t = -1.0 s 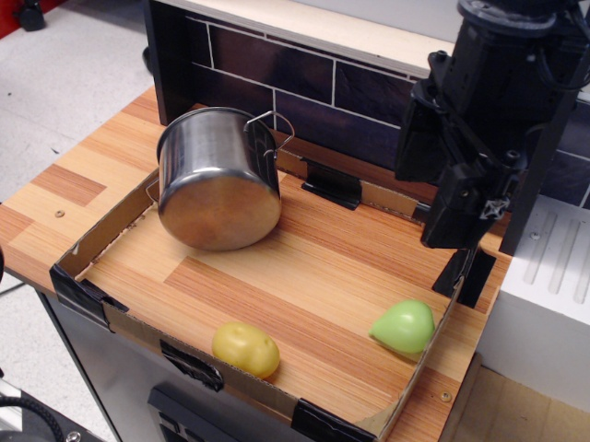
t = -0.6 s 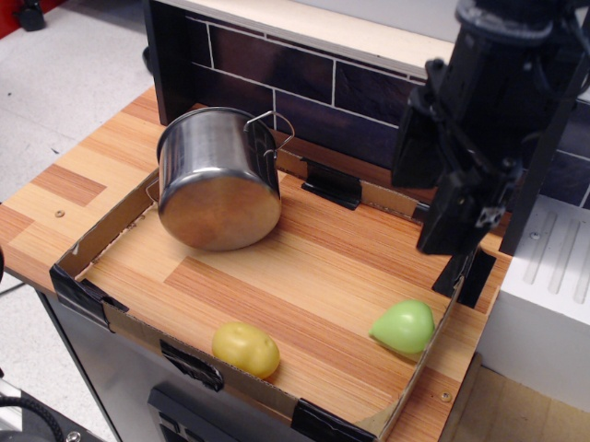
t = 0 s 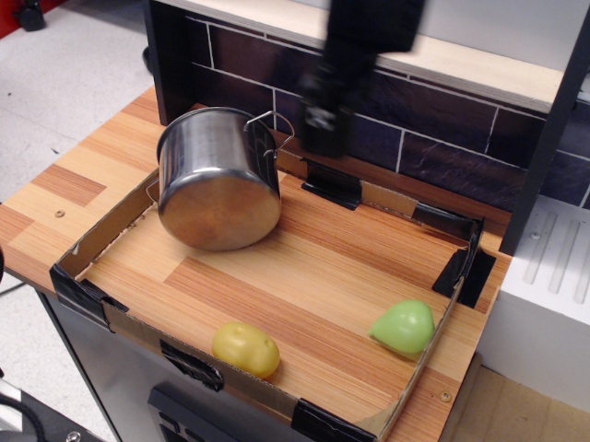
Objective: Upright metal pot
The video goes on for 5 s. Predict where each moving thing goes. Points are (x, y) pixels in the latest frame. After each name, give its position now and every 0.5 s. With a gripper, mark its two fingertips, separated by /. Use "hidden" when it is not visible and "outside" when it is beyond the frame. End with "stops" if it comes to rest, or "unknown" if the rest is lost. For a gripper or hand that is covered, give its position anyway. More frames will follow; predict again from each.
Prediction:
stainless steel pot: (218, 179) (218, 179) (218, 179) (215, 179) (208, 183) (194, 190) (186, 176) (186, 143) (211, 139) (215, 151) (202, 180)
black robot gripper: (324, 154)/(322, 118) (277, 146)/(275, 113) (251, 149)/(251, 116) (270, 162)/(265, 129) (278, 168)/(270, 138) (262, 155)/(257, 141) (258, 153)/(251, 142) (261, 153)/(254, 142) (271, 173)/(264, 161) (280, 195)/(272, 183) (277, 216)/(269, 203)

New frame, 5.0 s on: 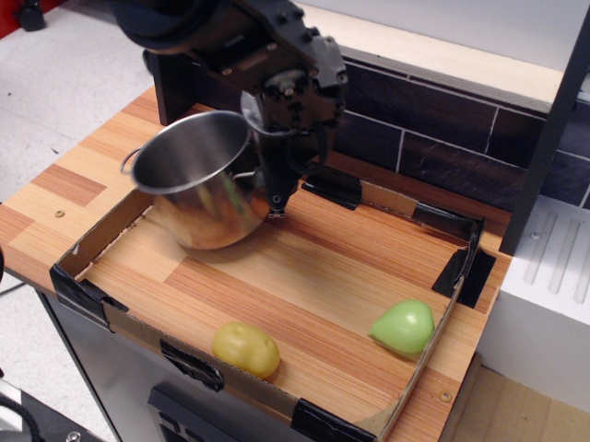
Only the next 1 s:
stainless steel pot: (202, 180) (205, 190) (206, 192)
black robot gripper: (277, 216)/(269, 203) (276, 176)/(271, 149) (293, 115)/(288, 81)

